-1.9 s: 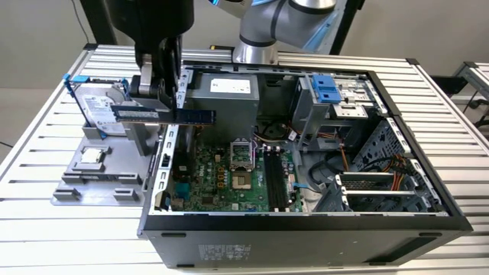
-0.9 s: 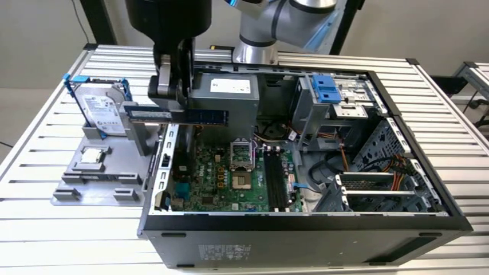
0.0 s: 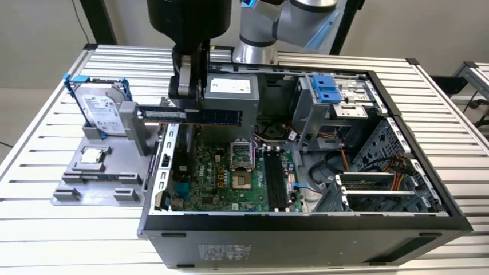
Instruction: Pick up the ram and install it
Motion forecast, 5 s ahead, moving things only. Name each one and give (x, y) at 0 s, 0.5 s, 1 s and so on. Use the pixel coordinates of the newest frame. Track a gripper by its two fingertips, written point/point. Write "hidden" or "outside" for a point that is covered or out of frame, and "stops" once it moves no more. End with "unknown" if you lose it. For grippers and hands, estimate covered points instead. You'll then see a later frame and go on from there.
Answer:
blue RAM stick: (190, 116) (198, 116) (206, 116) (213, 116) (220, 116) (227, 116) (233, 116) (240, 117) (246, 117) (252, 117) (258, 117)
gripper: (196, 117)/(196, 117) (204, 117)/(204, 117) (211, 117)/(211, 117) (218, 117)/(218, 117) (225, 117)/(225, 117) (232, 117)/(232, 117) (238, 118)/(238, 118) (244, 118)/(244, 118) (250, 118)/(250, 118) (256, 118)/(256, 118) (262, 118)/(262, 118)

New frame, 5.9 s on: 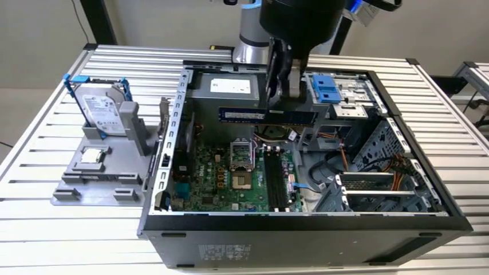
blue RAM stick: (268, 117) (276, 117) (284, 118) (294, 118) (301, 118) (308, 118) (314, 118) (318, 118) (317, 113) (316, 108) (315, 103)
gripper: (271, 118)/(271, 118) (279, 118)/(279, 118) (288, 118)/(288, 118) (297, 119)/(297, 119) (307, 119)/(307, 119) (315, 119)/(315, 119) (321, 119)/(321, 119) (322, 119)/(322, 119) (321, 115)/(321, 115) (319, 109)/(319, 109) (316, 103)/(316, 103)

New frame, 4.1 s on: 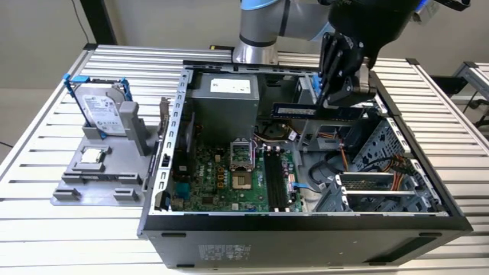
blue RAM stick: (317, 112) (316, 107) (315, 102) (314, 101) (314, 99) (313, 97) stops
gripper: (320, 114)/(320, 114) (318, 107)/(318, 107) (316, 102)/(316, 102) (315, 98)/(315, 98) stops

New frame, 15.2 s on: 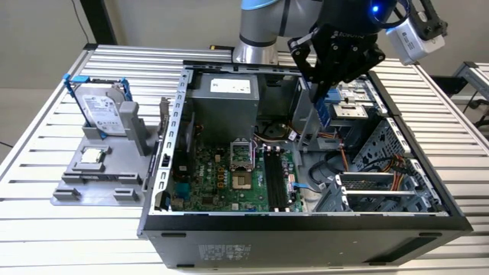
blue RAM stick: (316, 97) (316, 100) (315, 103) (315, 105) (315, 106) (315, 106) (314, 107) (314, 108) (313, 108) stops
gripper: (315, 99)/(315, 99) (315, 102)/(315, 102) (315, 106)/(315, 106) (315, 107)/(315, 107) (314, 108)/(314, 108) (314, 109)/(314, 109) (314, 110)/(314, 110) (314, 110)/(314, 110) (313, 111)/(313, 111) (313, 113)/(313, 113) (312, 116)/(312, 116)

